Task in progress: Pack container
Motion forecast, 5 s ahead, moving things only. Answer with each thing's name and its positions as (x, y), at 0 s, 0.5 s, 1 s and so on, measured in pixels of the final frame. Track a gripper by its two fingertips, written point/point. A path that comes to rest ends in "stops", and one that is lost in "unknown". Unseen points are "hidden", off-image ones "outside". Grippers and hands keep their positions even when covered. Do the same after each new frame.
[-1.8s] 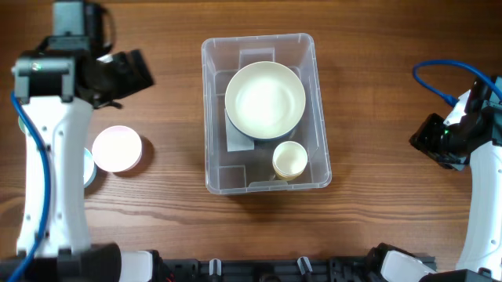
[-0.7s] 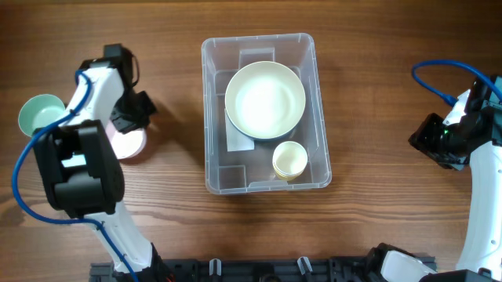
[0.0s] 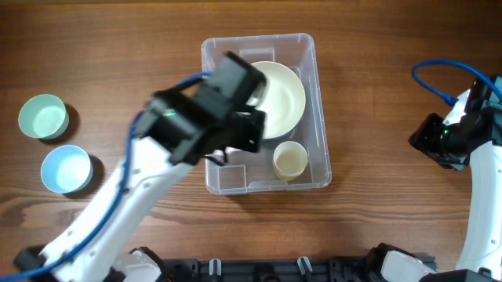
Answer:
small pink bowl: (226, 138) (243, 154) (245, 161) (245, 161) (245, 161) (245, 161) (245, 161) (245, 161) hidden hidden hidden
small blue bowl: (67, 169) (67, 169) (67, 169) (67, 169) (67, 168) (80, 170) (168, 120) (232, 144) (243, 156) stops
robot's left gripper: (253, 131)/(253, 131) (264, 147)/(264, 147) (241, 146)/(263, 142) (66, 129)/(93, 95) (74, 168)/(92, 140) (89, 158)/(89, 158) (175, 90)/(175, 90) (264, 143)/(264, 143) (249, 149)/(272, 147) (98, 99)/(124, 75) (50, 116)/(66, 90)

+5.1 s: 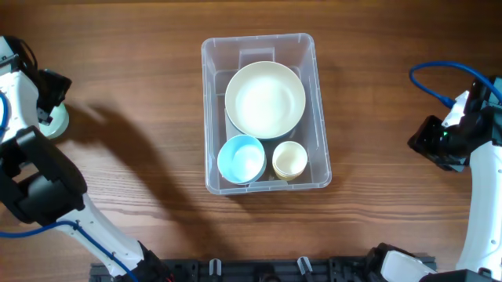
small green bowl: (43, 117) (48, 119) (67, 129) (166, 110) (228, 138) (238, 154) (242, 161) stops
robot's left gripper: (49, 115)/(64, 90) (63, 124)/(73, 107) (82, 116)/(82, 115) (175, 70)/(175, 70) (253, 132)/(253, 131) (239, 139)/(274, 137) (236, 137)/(273, 134) (156, 94)/(181, 79) (180, 100)/(202, 89) (165, 94)/(197, 79) (140, 104)/(162, 92)
robot's right gripper: (411, 143)/(426, 153) (411, 143)/(426, 153) (411, 143)/(426, 153) (411, 143)/(426, 153) (410, 143)/(425, 153) (410, 143)/(425, 153) (409, 143)/(424, 153) (352, 127)/(364, 129) (328, 135)/(339, 136) (332, 110)/(356, 112) (339, 76)/(351, 78)

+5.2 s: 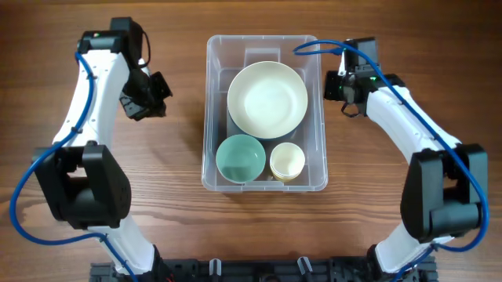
robot's left gripper: (165, 115)/(165, 115) (182, 123)/(184, 122) (145, 84)/(179, 68) (130, 85)/(170, 68) (117, 161)/(160, 148) (120, 174)/(161, 160) stops
robot's right gripper: (330, 85)/(337, 86) (311, 80)/(322, 81) (326, 75)/(363, 79) (361, 78)/(406, 89) (373, 150)/(416, 161) (375, 150)/(417, 163) (371, 155)/(412, 160) (365, 137)/(406, 136) (349, 145)/(389, 143) stops

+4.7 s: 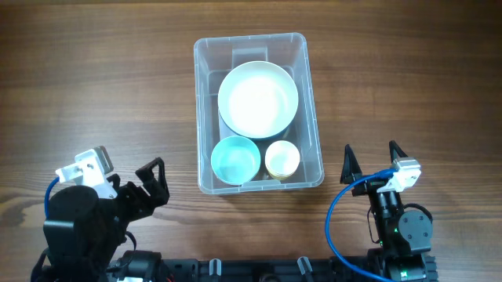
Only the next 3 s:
robot's left gripper: (120, 175)/(161, 160) (119, 175)/(160, 161) (119, 191)/(159, 180) (121, 147)/(163, 144) (130, 150)/(171, 149) stops

